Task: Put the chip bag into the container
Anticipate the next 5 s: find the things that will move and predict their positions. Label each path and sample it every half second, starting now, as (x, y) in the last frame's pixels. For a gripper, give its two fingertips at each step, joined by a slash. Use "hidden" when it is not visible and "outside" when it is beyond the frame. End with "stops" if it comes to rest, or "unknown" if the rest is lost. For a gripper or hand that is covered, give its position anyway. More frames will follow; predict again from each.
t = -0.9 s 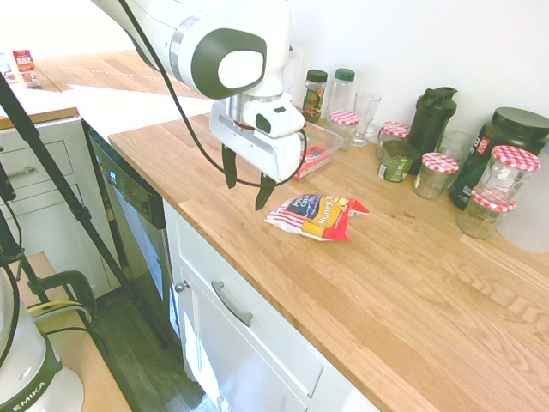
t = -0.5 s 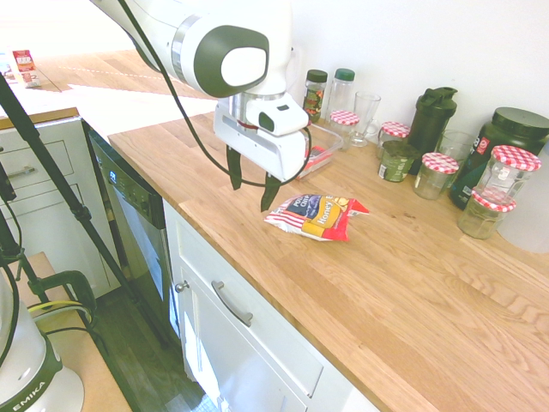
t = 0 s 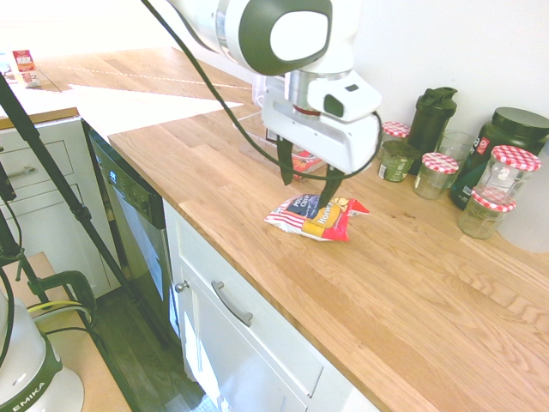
red and white chip bag: (316, 216) (316, 216) (316, 216) (315, 217) (312, 213) (311, 207) (313, 154) (277, 88) (275, 88) (283, 104) (284, 132)
gripper: (332, 206)/(298, 183) (366, 224)/(329, 200) (350, 229)/(317, 202) (349, 222)/(325, 202) (345, 216)/(333, 205) (337, 203)/(337, 202) (316, 127)/(316, 127) (270, 56)/(270, 56) (275, 75)/(275, 75) (291, 91)/(291, 91) (297, 124)/(297, 124)

